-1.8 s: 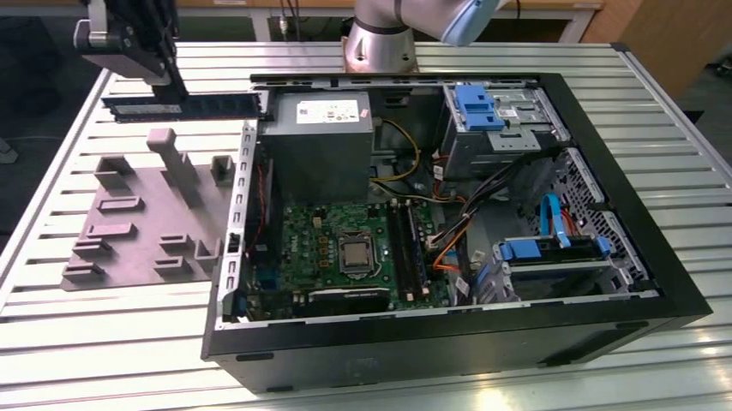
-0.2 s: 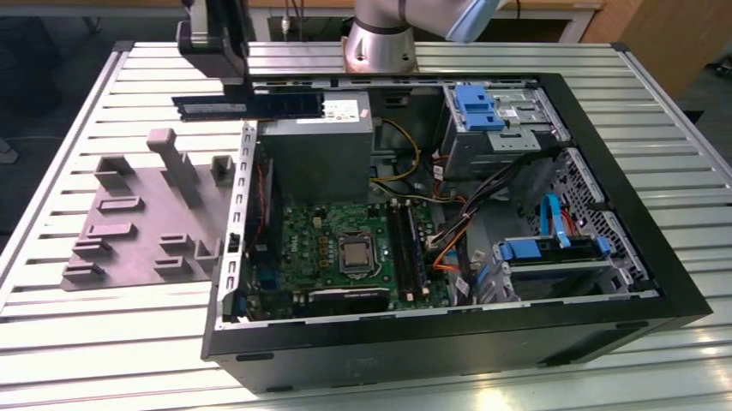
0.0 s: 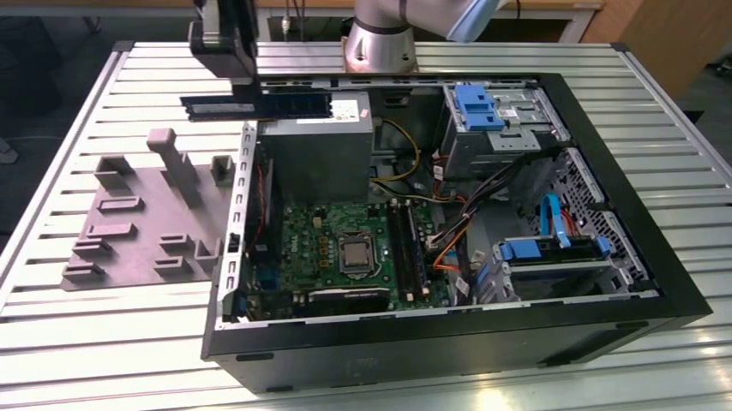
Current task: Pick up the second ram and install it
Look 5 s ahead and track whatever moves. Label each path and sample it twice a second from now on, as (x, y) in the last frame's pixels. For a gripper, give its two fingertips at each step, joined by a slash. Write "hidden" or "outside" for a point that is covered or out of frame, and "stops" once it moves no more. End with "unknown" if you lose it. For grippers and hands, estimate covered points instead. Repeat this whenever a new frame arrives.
dark blue RAM stick: (257, 107) (278, 106) (296, 107) (314, 107) (329, 109) (339, 113) (342, 120) (344, 126) (347, 132) (350, 138) (353, 143)
gripper: (249, 108)/(249, 109) (269, 107)/(269, 109) (288, 107)/(288, 109) (308, 107)/(308, 109) (325, 108)/(325, 109) (333, 112)/(334, 114) (337, 119)/(337, 120) (338, 125)/(338, 126) (340, 131)/(341, 132) (345, 137)/(345, 138) (348, 141)/(348, 143)

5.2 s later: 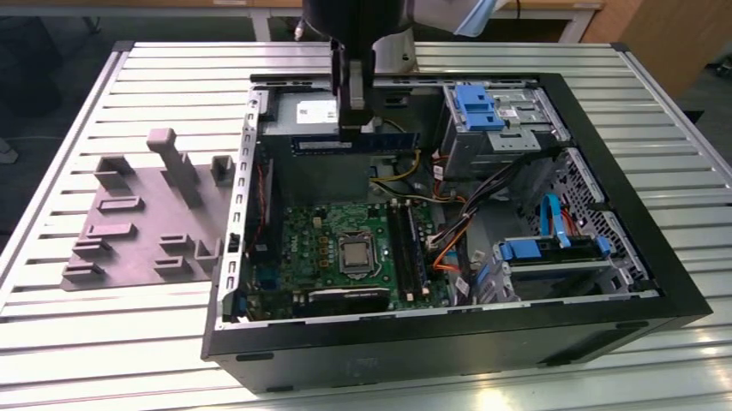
dark blue RAM stick: (355, 145) (357, 150) (360, 156) (364, 162) (367, 169) stops
gripper: (349, 143)/(349, 145) (353, 148)/(354, 150) (357, 154)/(357, 156) (361, 161)/(361, 163) (364, 169)/(364, 170) stops

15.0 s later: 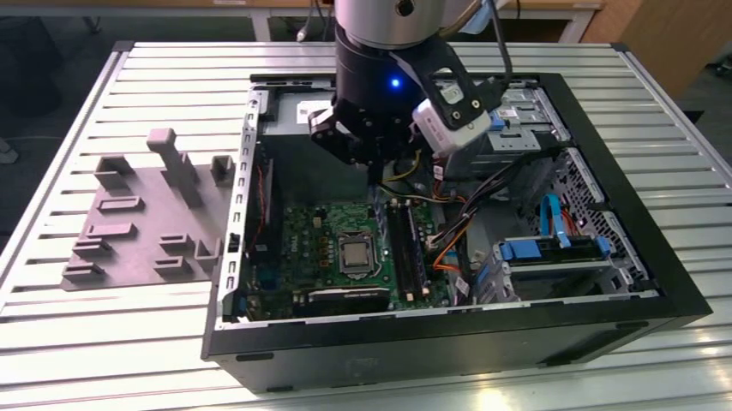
dark blue RAM stick: (376, 192) (379, 195) (381, 198) (383, 202) (385, 206) (388, 209) (390, 212) (392, 216) (394, 218) stops
gripper: (375, 185)/(374, 185) (375, 187)/(374, 188) (380, 190)/(378, 190) (384, 193)/(382, 193) (385, 197)/(384, 197) (387, 201)/(385, 201) (389, 205)/(387, 205) (391, 207)/(390, 207) stops

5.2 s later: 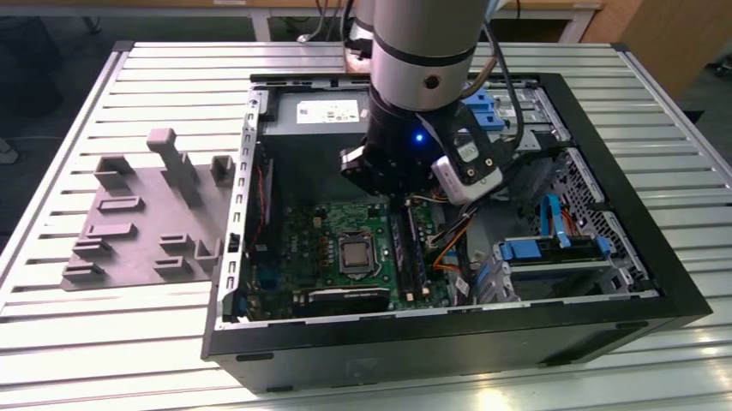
dark blue RAM stick: (397, 223) (399, 223) (401, 224) (403, 226) (404, 227) (406, 228) (405, 232) (405, 235) (404, 239) stops
gripper: (395, 211)/(394, 211) (398, 212)/(396, 212) (399, 213)/(398, 213) (401, 214)/(400, 214) (403, 216)/(402, 216) (405, 217)/(403, 217) (404, 221)/(403, 221) (404, 224)/(402, 224) (403, 228)/(402, 228) stops

